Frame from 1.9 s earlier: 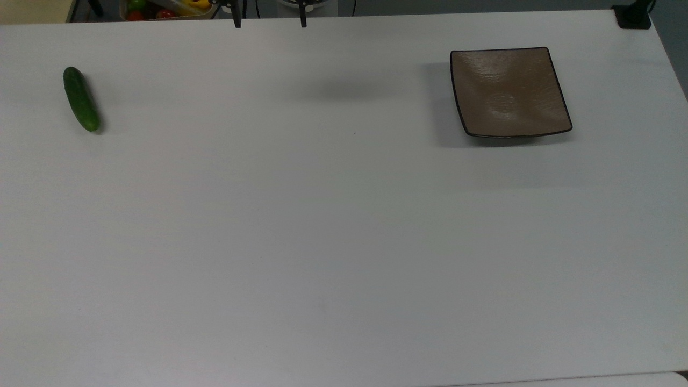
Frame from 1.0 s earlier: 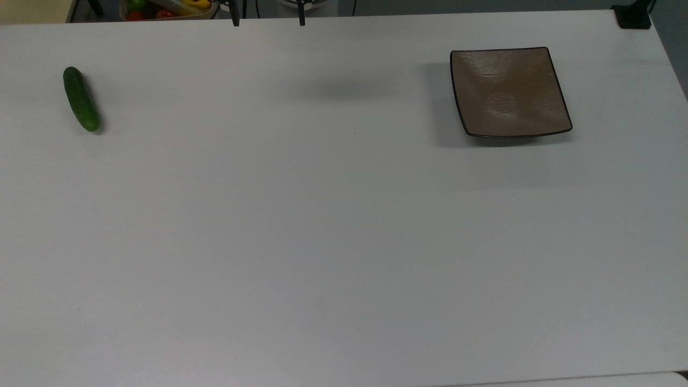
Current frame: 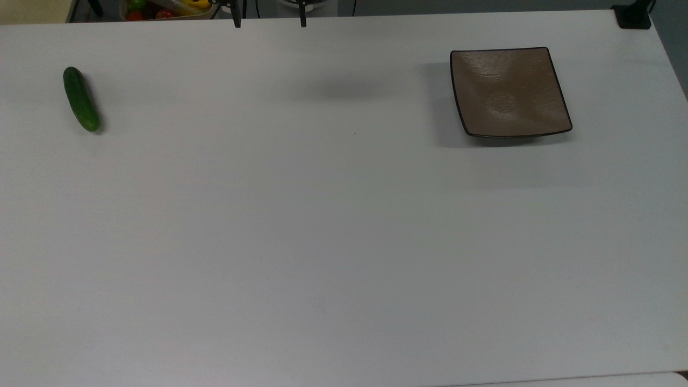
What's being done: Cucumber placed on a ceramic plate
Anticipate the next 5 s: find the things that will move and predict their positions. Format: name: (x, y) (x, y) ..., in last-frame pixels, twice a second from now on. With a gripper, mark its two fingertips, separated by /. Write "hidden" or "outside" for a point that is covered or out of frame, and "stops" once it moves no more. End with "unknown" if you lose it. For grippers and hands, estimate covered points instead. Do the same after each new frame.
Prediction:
green cucumber: (82, 99) (82, 99) (82, 99) (82, 99) (82, 99) (82, 99) (82, 99) (82, 99) (81, 96) (87, 77) (125, 36)
gripper: (239, 38)/(299, 41) (240, 43)/(300, 42) (191, 36)/(247, 20) (124, 27)/(181, 19) (69, 64)/(124, 62) (67, 91)/(117, 90) (63, 102)/(111, 102) (68, 106)/(112, 104) (81, 108)/(102, 107) (75, 87)/(97, 87) (119, 45)/(143, 42)

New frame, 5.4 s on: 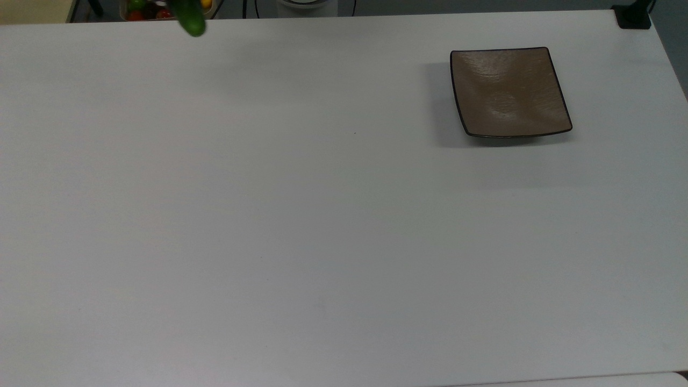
green cucumber: (184, 4) (300, 17) (425, 22) (488, 60) (507, 84) (511, 94) stops
gripper: (177, 23)/(202, 19) (297, 41)/(321, 36) (418, 53)/(441, 48) (487, 94)/(510, 91) (509, 126)/(530, 123) (504, 132)/(534, 128) (491, 131)/(537, 127) (440, 76)/(493, 80) (345, 16)/(400, 33) (270, 21)/(327, 32) (243, 51)/(302, 53)

